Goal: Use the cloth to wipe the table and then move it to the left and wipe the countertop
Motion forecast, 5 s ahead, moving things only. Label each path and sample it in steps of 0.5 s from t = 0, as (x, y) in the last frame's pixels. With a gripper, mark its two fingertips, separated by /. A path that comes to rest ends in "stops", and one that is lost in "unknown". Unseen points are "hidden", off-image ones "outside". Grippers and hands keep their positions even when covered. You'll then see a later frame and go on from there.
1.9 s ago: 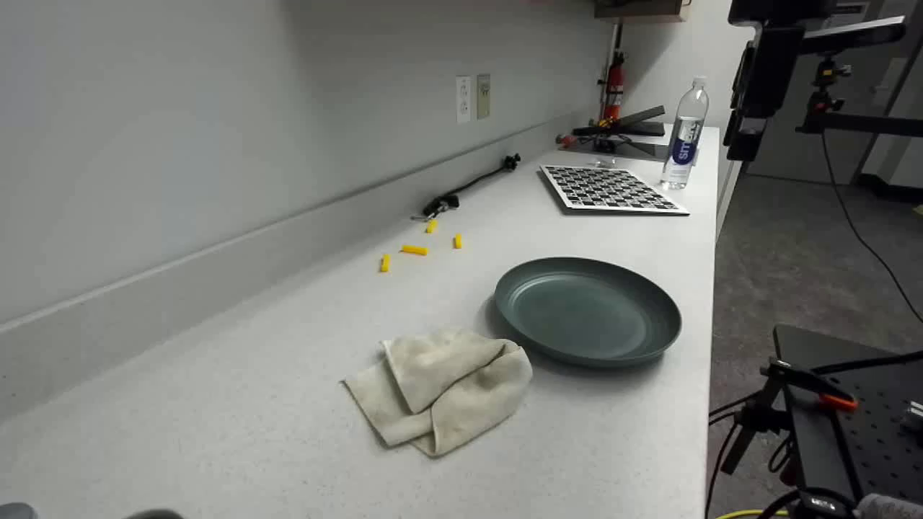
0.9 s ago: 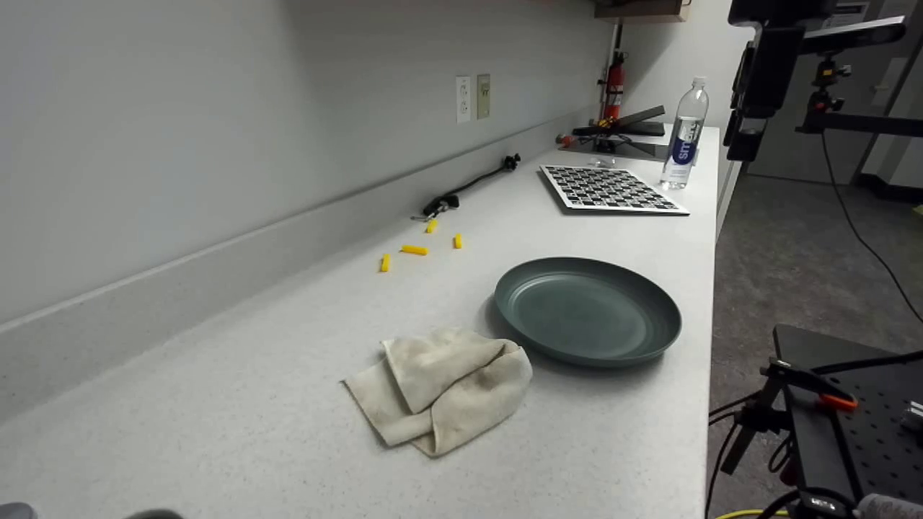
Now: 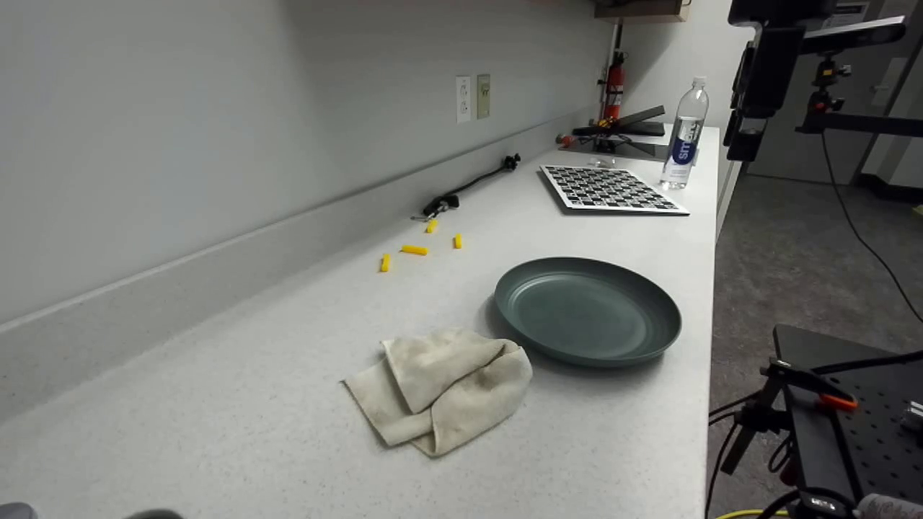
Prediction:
gripper: (734, 145)/(739, 159) (734, 145)/(739, 159) (734, 145)/(739, 159) (734, 145)/(739, 159) (734, 145)/(739, 159) (659, 114)/(650, 123) (594, 108)/(572, 116) (595, 120)/(574, 130) (574, 187)/(558, 210) (535, 256)/(529, 297) (510, 312)/(529, 365)

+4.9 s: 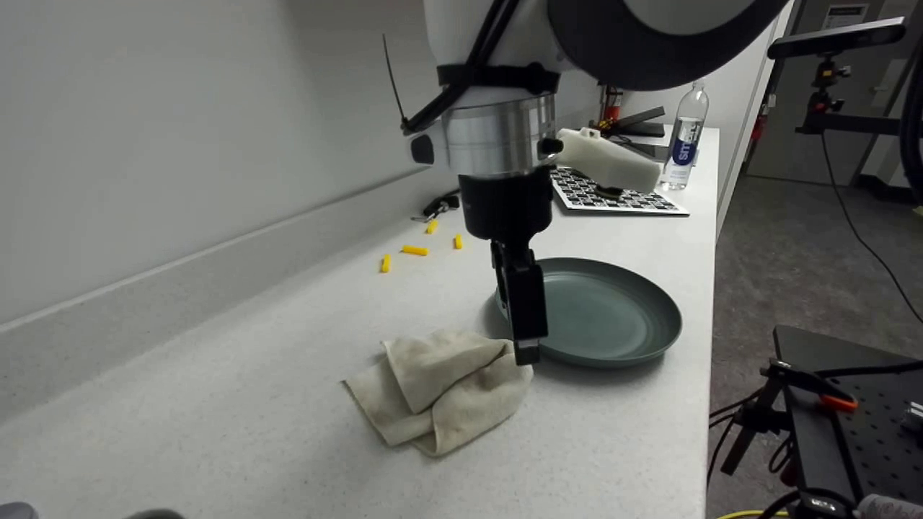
beige cloth: (440, 389) (440, 389) (440, 389) (440, 389) (440, 389) (440, 389) (440, 389) (440, 389) (394, 366) (320, 323) (314, 278)
gripper: (512, 304)/(526, 356) (506, 311)/(524, 363) (444, 304)/(447, 355) (413, 334)/(408, 387) (388, 331)/(381, 374) (389, 324)/(377, 375) (411, 328)/(395, 378) (408, 345)/(398, 371) (373, 336)/(372, 338) (304, 248)/(303, 250) (288, 196)/(283, 200)

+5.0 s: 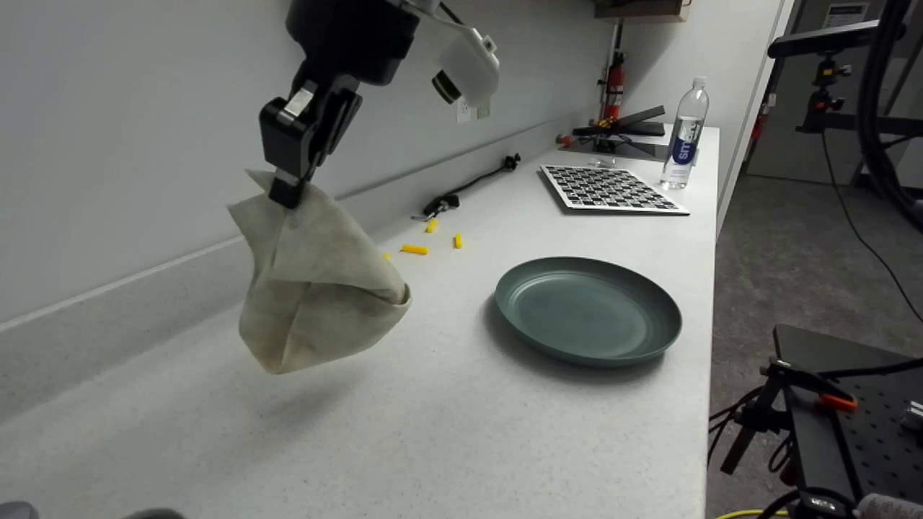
beige cloth: (314, 278) (313, 381) (313, 381) (313, 381) (312, 383) (312, 384) (309, 383) (303, 377) (318, 349) (391, 307) (481, 274)
gripper: (288, 196)/(283, 200) (297, 198)/(283, 209) (324, 224)/(290, 254) (334, 279)/(295, 321) (329, 322)/(291, 368) (342, 343)/(307, 391) (344, 358)/(313, 403) (325, 369)/(312, 387) (316, 351)/(309, 357) (406, 309)/(401, 314) (487, 271)/(484, 274)

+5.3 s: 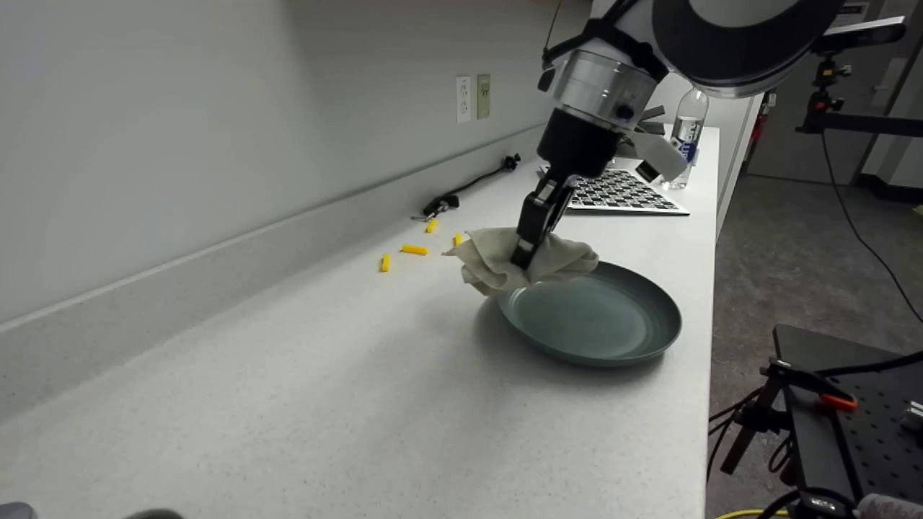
beige cloth: (521, 259) (550, 270) (541, 280) (535, 307) (535, 325) (561, 326) (590, 325) (593, 312) (565, 286) (557, 278) (539, 307)
gripper: (522, 262)/(519, 265) (550, 274)/(547, 277) (541, 284)/(538, 288) (534, 318)/(531, 322) (534, 334)/(531, 339) (565, 329)/(564, 334) (604, 328)/(604, 334) (591, 317)/(589, 322) (566, 293)/(563, 299) (568, 269)/(564, 275) (534, 316)/(529, 320)

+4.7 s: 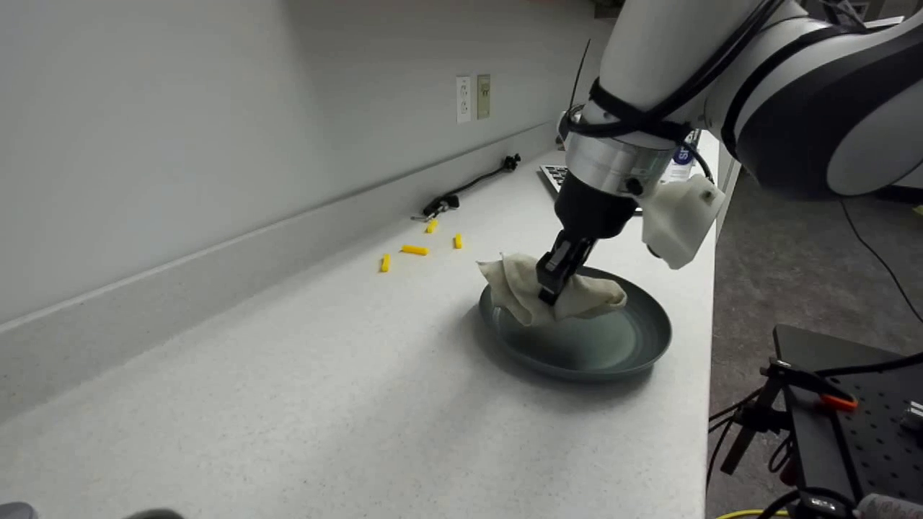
beige cloth: (549, 291) (529, 320) (526, 321) (546, 263) (554, 285) (556, 313) (557, 331) (555, 329) (459, 263) (398, 219) (382, 217)
gripper: (552, 294)/(547, 299) (527, 330)/(521, 334) (525, 332)/(520, 336) (549, 268)/(545, 271) (552, 280)/(548, 285) (554, 334)/(550, 339) (555, 340)/(551, 344) (554, 333)/(549, 337) (463, 273)/(457, 275) (399, 225)/(392, 226) (383, 225)/(377, 225)

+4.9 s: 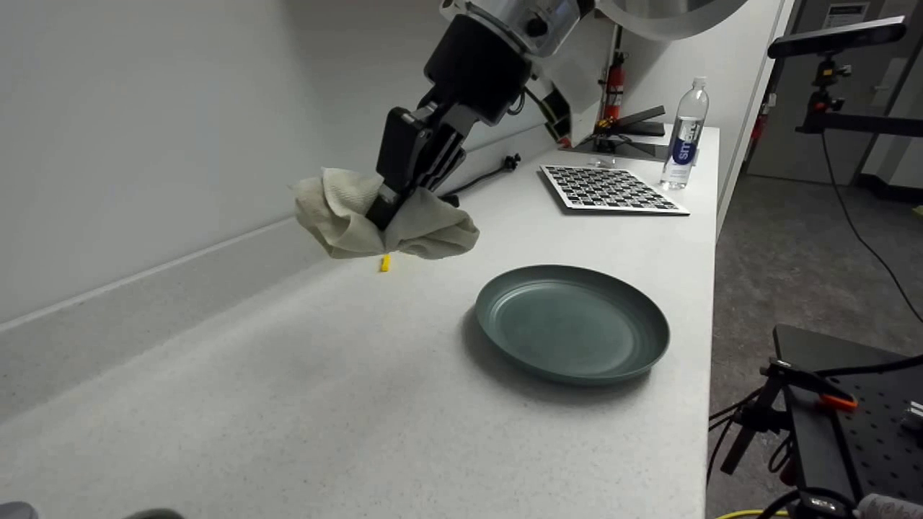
beige cloth: (382, 216) (381, 220) (381, 221) (381, 221) (401, 245) (454, 258) (494, 246) (514, 231) (527, 229) (524, 259) (524, 261)
gripper: (384, 224)/(378, 224) (382, 228)/(376, 228) (383, 229)/(377, 229) (383, 228)/(377, 229) (393, 244)/(388, 245) (459, 271)/(454, 273) (501, 253)/(496, 255) (519, 235)/(513, 237) (527, 228)/(521, 229) (537, 245)/(513, 252) (545, 236)/(502, 249)

